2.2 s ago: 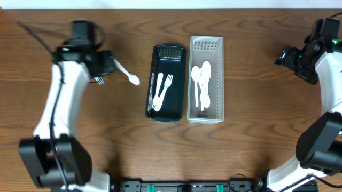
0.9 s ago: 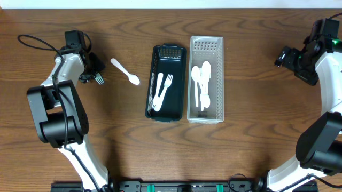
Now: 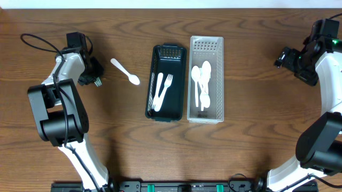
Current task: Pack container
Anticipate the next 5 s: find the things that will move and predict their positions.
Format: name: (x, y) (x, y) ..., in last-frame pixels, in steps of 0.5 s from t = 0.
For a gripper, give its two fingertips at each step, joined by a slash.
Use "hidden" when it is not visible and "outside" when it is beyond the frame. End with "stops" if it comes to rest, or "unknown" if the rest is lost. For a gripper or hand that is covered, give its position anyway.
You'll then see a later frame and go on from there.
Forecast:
teal plastic fork: (91, 69) (91, 73) (123, 68) (163, 72) (173, 90) stops
white plastic spoon: (126, 72) (126, 72) (126, 72) hidden (126, 72) (126, 72) (126, 72) (126, 72) (126, 72) (123, 76) (116, 86)
robot's left gripper: (92, 79)/(97, 76) (94, 89)/(98, 87) (116, 67)/(122, 67) (158, 80)/(163, 81) (149, 72)/(174, 72) (107, 72)/(118, 62) (109, 77)/(117, 68) (122, 76)/(130, 67) (122, 79)/(130, 70) (122, 84)/(128, 80) (122, 86)/(123, 86)

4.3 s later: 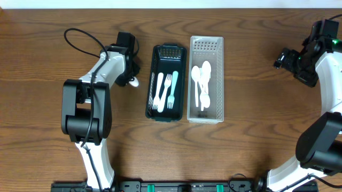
white plastic spoon: (125, 73) (118, 83) (113, 92) (113, 92) (113, 92) (113, 92) (112, 91) hidden (157, 73) (173, 95) (175, 96)
robot's left gripper: (123, 82)/(129, 76) (122, 86)/(125, 84) (111, 81)/(111, 81) (103, 92)/(110, 89) (107, 104)/(122, 98) (110, 108)/(122, 104) (113, 106)/(119, 104) (109, 84)/(116, 82) (153, 91)/(160, 92) (149, 91)/(173, 96) (92, 76)/(118, 68)
robot's right gripper: (276, 66)/(300, 79) (276, 67)/(300, 80) (276, 67)/(300, 80) (276, 67)/(300, 80) (276, 66)/(300, 79) (276, 65)/(301, 78) (276, 65)/(300, 78) (276, 65)/(301, 78) (276, 64)/(301, 77) (277, 64)/(301, 77) (277, 64)/(280, 66)

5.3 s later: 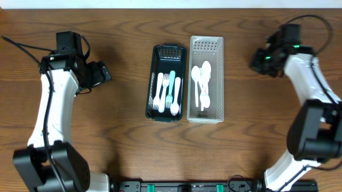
robot's left gripper: (81, 89)/(105, 77) (78, 94)/(102, 82) (78, 94)/(102, 82) (73, 89)/(98, 76) (61, 85)/(88, 70) stops
robot's right gripper: (249, 67)/(249, 67) (215, 69)/(215, 69) (241, 63)/(241, 63) (272, 41)/(272, 41) (272, 95)/(312, 86) (266, 121)/(304, 112) (272, 120)/(313, 114) (249, 123)/(280, 115) (240, 126)/(268, 118) stops

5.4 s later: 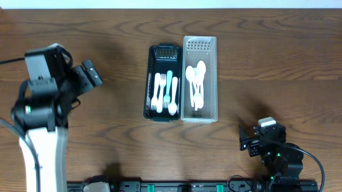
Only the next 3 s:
robot's left gripper: (66, 82)/(95, 69) (66, 85)/(97, 75) (79, 112)/(105, 103) (84, 115)/(109, 107) stops

